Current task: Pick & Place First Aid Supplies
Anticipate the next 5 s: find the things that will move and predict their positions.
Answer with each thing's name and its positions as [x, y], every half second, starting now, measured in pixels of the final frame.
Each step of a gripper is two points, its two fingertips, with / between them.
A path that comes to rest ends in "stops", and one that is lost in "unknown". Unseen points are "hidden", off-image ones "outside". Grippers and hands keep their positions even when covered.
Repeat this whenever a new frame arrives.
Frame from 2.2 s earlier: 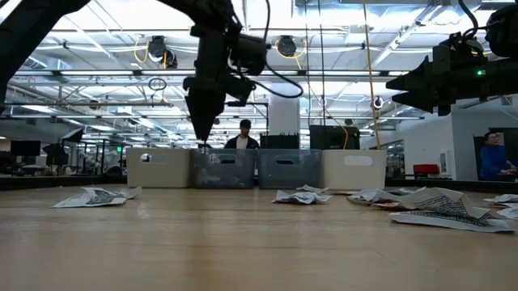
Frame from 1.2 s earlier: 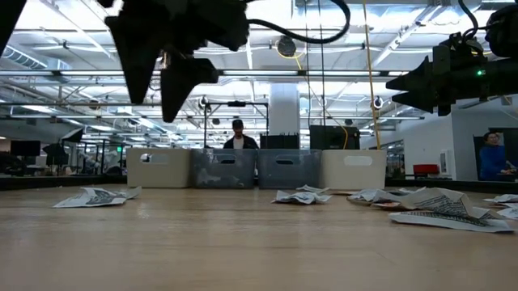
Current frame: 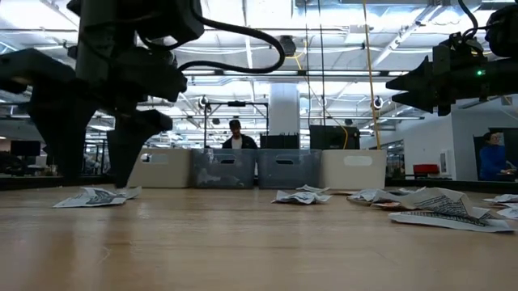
white printed packet: [91, 197] [101, 195] [112, 184] [130, 142] [149, 101] [172, 110] [182, 126] [208, 139] [221, 158] [222, 166] hidden
robot's left gripper: [121, 189]/[74, 187] [123, 204]/[78, 210] [106, 204]/[101, 205] [134, 139]/[127, 137] [143, 98]/[141, 97] [183, 123]/[183, 122] [182, 135]/[182, 135] [204, 142]/[205, 142] [219, 161]/[220, 161] [218, 166]/[223, 164] [215, 157]/[227, 153]

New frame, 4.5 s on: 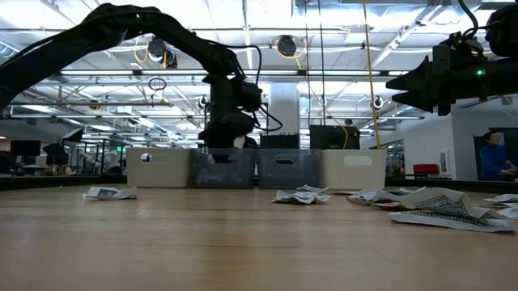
small white printed packet: [110, 193] [110, 193] [110, 193] [110, 193] [110, 193] [110, 193] [110, 194] [110, 195] [111, 192] [131, 120] [104, 99]
robot's left gripper: [218, 166]/[223, 164] [215, 157]/[227, 153] [199, 140]/[215, 137] [190, 127]/[209, 123] [136, 124]/[155, 119] [117, 137]/[135, 133] [112, 182]/[128, 185] [118, 198]/[126, 201] [122, 194]/[122, 195] [141, 122]/[141, 122] [111, 103]/[112, 103]

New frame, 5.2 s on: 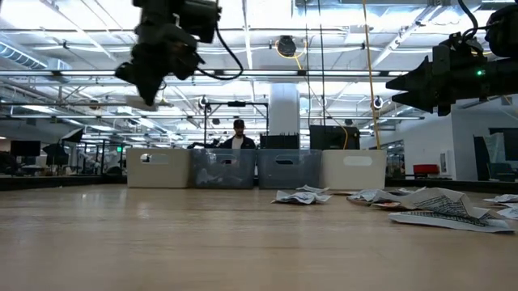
small white printed packet: [141, 103] [200, 122] [217, 144] [227, 160] hidden hidden hidden hidden hidden hidden hidden
robot's left gripper: [144, 106]/[145, 106] [203, 123]/[204, 123] [227, 141]/[227, 141] [229, 166]/[231, 166] [228, 166]/[243, 162] [223, 148]/[241, 143] [210, 129]/[230, 123] [156, 131]/[178, 123] [35, 131]/[60, 128] outside outside

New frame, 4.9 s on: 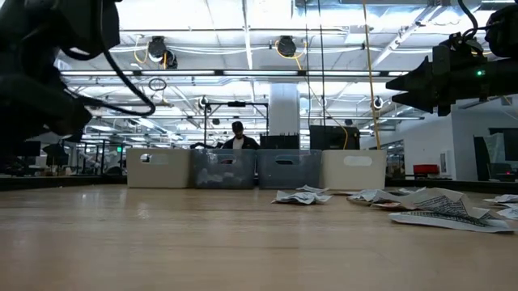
crumpled white packet: hidden hidden hidden [16, 113] [85, 114] [155, 115] [202, 125] [217, 148] hidden hidden hidden
robot's left gripper: outside outside outside [20, 115]/[20, 115] [85, 79]/[85, 79] [161, 107]/[161, 107] [215, 125]/[216, 125] [223, 152]/[223, 152] [227, 165]/[230, 164] [222, 165]/[240, 160] [208, 135]/[219, 126]

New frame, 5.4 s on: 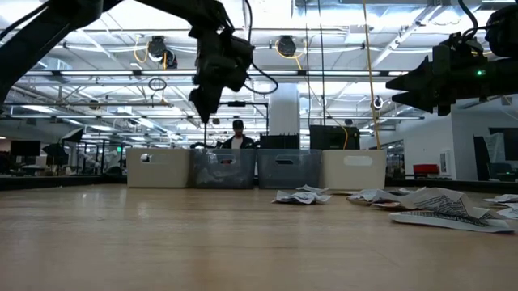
robot's left gripper: [205, 122]/[213, 112] [157, 126]/[158, 116] [12, 112]/outside outside outside outside outside outside outside [29, 94]/[28, 94] [197, 89]/[197, 88]

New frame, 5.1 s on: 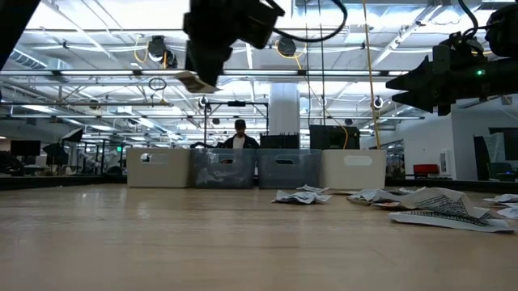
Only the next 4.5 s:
white and brown packet: [197, 83] [206, 108] [214, 132] [223, 154] hidden hidden hidden hidden hidden hidden
robot's left gripper: [212, 91]/[212, 91] [227, 122]/[227, 122] [227, 136]/[227, 136] [227, 167]/[228, 167] [222, 168]/[239, 165] [220, 139]/[238, 134] [197, 130]/[215, 123] [126, 136]/[147, 128] [37, 131]/[57, 121] outside

